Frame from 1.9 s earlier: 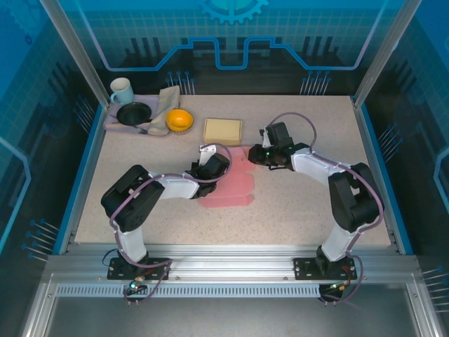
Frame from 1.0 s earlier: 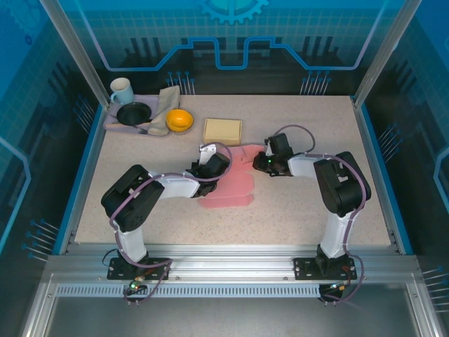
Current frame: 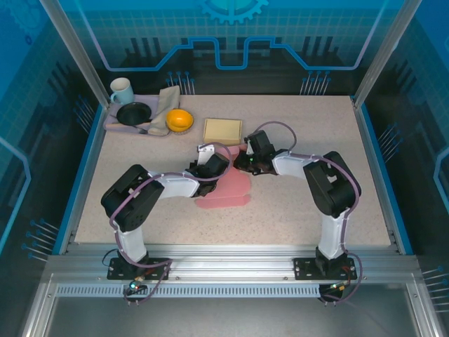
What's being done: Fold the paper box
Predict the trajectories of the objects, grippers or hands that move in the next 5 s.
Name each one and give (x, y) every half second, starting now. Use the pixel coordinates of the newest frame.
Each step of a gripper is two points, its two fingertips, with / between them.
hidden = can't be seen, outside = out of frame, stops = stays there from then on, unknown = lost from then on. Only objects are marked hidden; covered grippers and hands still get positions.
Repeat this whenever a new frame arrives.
robot's right gripper: (235, 164)/(237, 165) (236, 164)/(238, 165) (239, 161)/(242, 161) (261, 123)/(267, 117) (262, 141)/(262, 132) (255, 153)/(252, 144) (253, 158)/(251, 150) (253, 163)/(252, 154) (247, 164)/(248, 156) (247, 162)/(251, 154) (240, 161)/(245, 155)

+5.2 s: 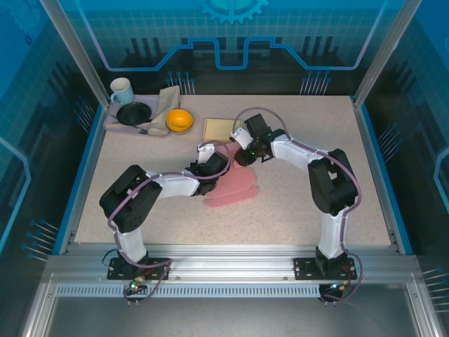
pink paper box: (226, 175) (228, 174) (230, 173) (232, 172) (235, 171) (233, 172) (231, 173) (235, 173) (237, 173) (231, 176) (229, 177)
robot's left gripper: (201, 164)/(203, 164) (203, 164)/(205, 164) (204, 162)/(206, 161) (208, 162)/(210, 162) (208, 163)/(211, 162) (206, 165)/(208, 165) (205, 165)/(207, 165) (208, 164)/(210, 164) (211, 164)/(214, 164) (205, 164)/(207, 164) (204, 163)/(206, 163)
robot's right gripper: (238, 159)/(244, 154) (238, 157)/(245, 152) (243, 148)/(250, 144) (247, 150)/(256, 147) (248, 152)/(258, 151) (245, 154)/(254, 151) (243, 155)/(253, 152) (247, 156)/(256, 154) (250, 158)/(259, 156) (245, 154)/(255, 151) (246, 144)/(254, 144)

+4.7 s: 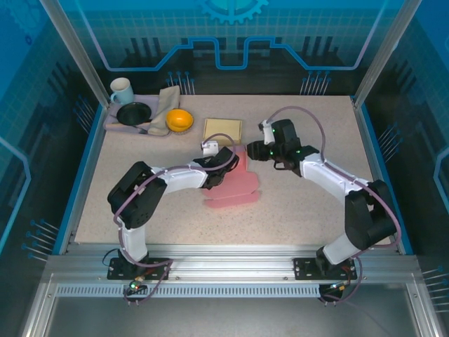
pink paper box: (229, 177) (229, 178) (229, 178) (229, 178) (229, 178) (229, 177) (229, 177) (229, 177) (230, 174) (212, 156) (191, 147)
robot's left gripper: (204, 164)/(207, 163) (205, 162)/(207, 162) (205, 161)/(210, 161) (202, 163)/(218, 164) (204, 167)/(220, 169) (203, 164)/(212, 161) (203, 164)/(212, 161) (195, 196)/(206, 191) (211, 185)/(211, 185) (194, 166)/(194, 166) (170, 145)/(170, 145)
robot's right gripper: (249, 149)/(259, 147) (244, 150)/(251, 150) (246, 151)/(248, 151) (245, 153)/(248, 153) (246, 153)/(249, 153) (246, 153)/(249, 153) (246, 154)/(250, 154) (247, 154)/(250, 154) (246, 154)/(251, 154) (263, 130)/(273, 131) (287, 120)/(299, 120)

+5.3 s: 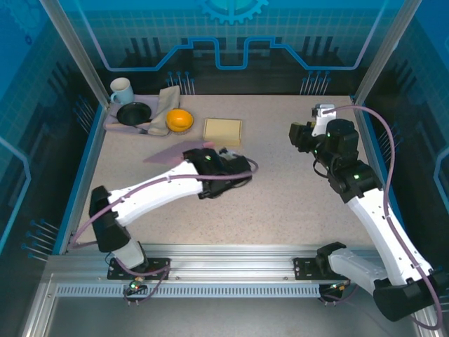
pink paper box: (188, 157) (204, 168) (220, 178) (221, 181) (221, 183) (221, 183) (223, 182) (225, 181) (228, 180) (229, 180) (229, 175)
robot's left gripper: (188, 154)/(188, 154) (232, 170)/(232, 171) (249, 161)/(246, 175) (229, 146)/(235, 163) (171, 154)/(190, 161) (163, 168)/(181, 162) (172, 169)/(186, 163) (183, 167)/(196, 164) (190, 175)/(203, 177) (202, 173)/(207, 175) (205, 166)/(206, 166)
robot's right gripper: (295, 125)/(308, 124) (300, 131)/(315, 131) (302, 133)/(318, 133) (296, 120)/(312, 120) (234, 151)/(239, 136) (221, 166)/(220, 153) (223, 165)/(222, 154) (224, 163)/(223, 160) (231, 156)/(231, 156) (232, 160)/(232, 159) (229, 162)/(230, 151)

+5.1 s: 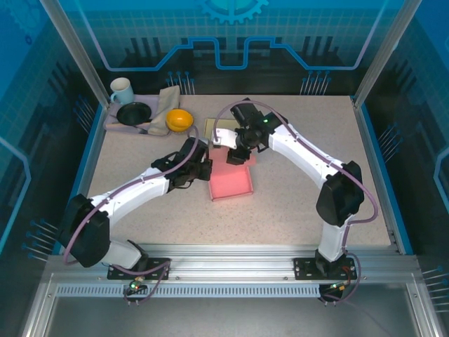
pink paper box: (229, 173) (226, 168) (226, 166) (225, 165) (225, 163) (224, 161) (224, 164) (231, 171) (240, 179) (244, 180) (247, 175)
robot's left gripper: (205, 166)/(206, 166) (202, 166)/(202, 166) (202, 165)/(202, 165) (202, 165)/(202, 165) (202, 165)/(203, 165) (200, 161)/(201, 161) (202, 164)/(202, 164) (207, 174)/(207, 174) (216, 182)/(216, 182) (222, 179)/(223, 179) (226, 178)/(227, 178)
robot's right gripper: (229, 159)/(230, 147) (262, 147)/(267, 138) (246, 157)/(248, 149) (246, 152)/(248, 145) (242, 148)/(245, 140) (238, 145)/(239, 144) (238, 150)/(238, 150) (242, 160)/(243, 160) (250, 172)/(253, 171) (255, 178)/(265, 175) (273, 175)/(286, 171)

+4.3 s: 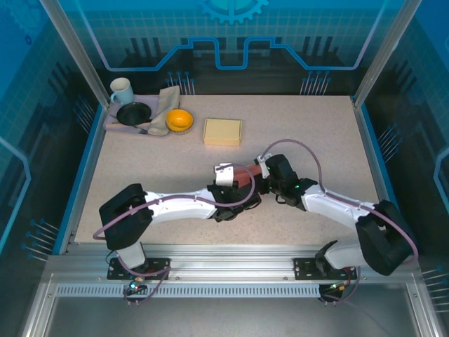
pink paper box: (243, 183) (246, 177) (249, 172) (243, 168) (241, 166) (243, 164) (238, 159) (239, 160) (242, 163) stops
robot's left gripper: (219, 181)/(219, 181) (226, 178)/(226, 178) (225, 177)/(225, 177) (220, 173)/(221, 173) (217, 171)/(217, 171) (224, 174)/(225, 174) (226, 177)/(226, 177) (226, 176)/(226, 177) (222, 177)/(234, 182) (220, 179)/(237, 186) (198, 178)/(215, 176)
robot's right gripper: (253, 178)/(260, 175) (266, 179)/(279, 176) (290, 142)/(302, 142) (264, 147)/(270, 147) (253, 154)/(258, 154) (257, 164)/(263, 164) (272, 154)/(279, 154) (248, 137)/(258, 135) (252, 155)/(262, 152) (252, 156)/(262, 154) (256, 153)/(267, 149)

